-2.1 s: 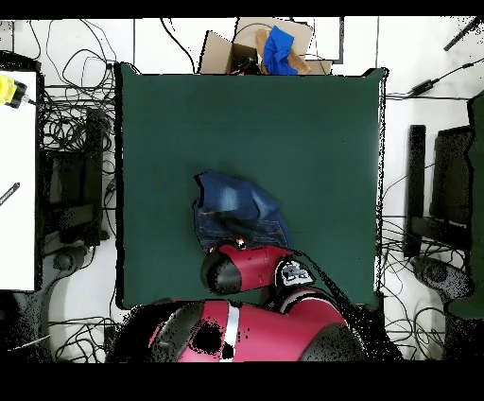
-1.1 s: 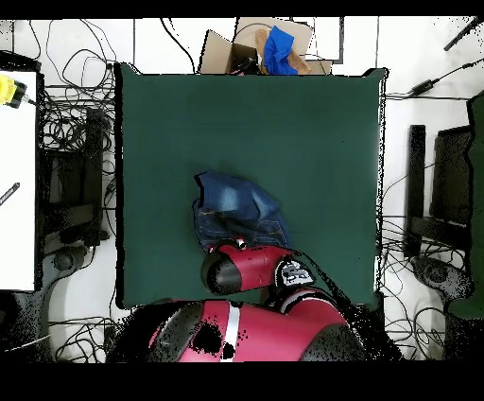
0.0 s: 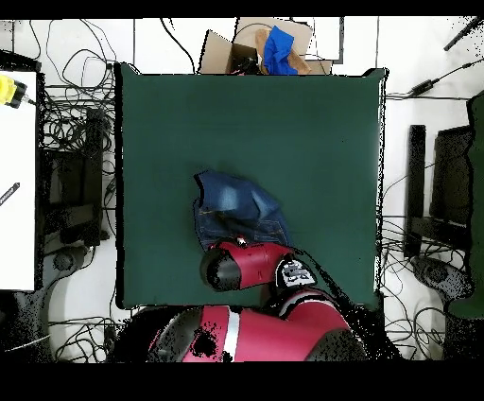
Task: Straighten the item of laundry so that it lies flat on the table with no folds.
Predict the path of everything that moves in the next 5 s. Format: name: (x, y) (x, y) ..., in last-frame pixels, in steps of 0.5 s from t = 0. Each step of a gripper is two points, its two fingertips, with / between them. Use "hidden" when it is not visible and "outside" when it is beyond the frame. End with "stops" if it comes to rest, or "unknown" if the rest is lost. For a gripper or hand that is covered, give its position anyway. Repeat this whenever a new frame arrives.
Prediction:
blue jeans: (238, 216) (238, 216) (239, 216) (239, 216) (239, 215) (239, 213) (234, 210) (231, 210) (215, 219) (197, 224) (189, 215)
gripper: (222, 242)/(234, 237) (222, 241)/(234, 237) (223, 241)/(234, 237) (227, 239)/(230, 238) (227, 239)/(230, 238) (227, 240)/(229, 239) (227, 240)/(229, 239) (227, 240)/(229, 239) (205, 259)/(208, 258) (185, 259)/(188, 259) (166, 228)/(170, 227)

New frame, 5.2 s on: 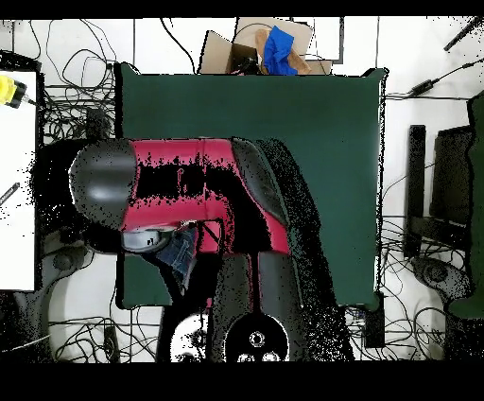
blue jeans: (187, 210) (194, 180) (203, 166) (212, 158) (222, 152) (234, 144) (238, 141) (239, 140) stops
gripper: (167, 224)/(170, 223) (192, 181)/(195, 181) (237, 158)/(240, 158) (259, 158)/(262, 158) (283, 140)/(285, 140) (312, 124)/(315, 123) (317, 120)/(319, 120) (315, 121)/(321, 119) (314, 120)/(329, 114) (304, 124)/(320, 117) (283, 126)/(298, 119)

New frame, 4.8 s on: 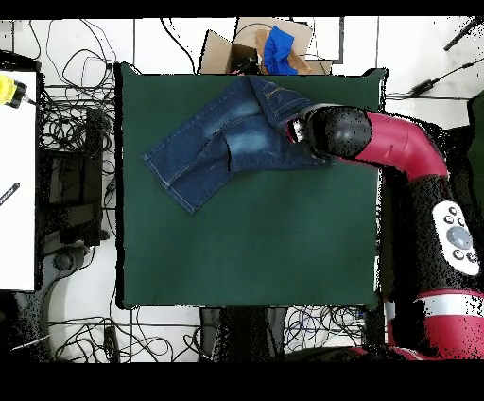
blue jeans: (241, 138) (241, 138) (241, 138) (241, 138) (242, 138) (242, 138) (243, 139) (243, 140) (245, 142) (250, 151) (256, 167)
gripper: (293, 124)/(308, 117) (258, 138)/(272, 132) (225, 164)/(239, 159) (230, 171)/(243, 167) (231, 169)/(244, 165) (238, 166)/(243, 165) (241, 165)/(241, 165) (241, 166)/(241, 166) (254, 179)/(254, 179) (275, 203)/(275, 203) (286, 227)/(286, 227)

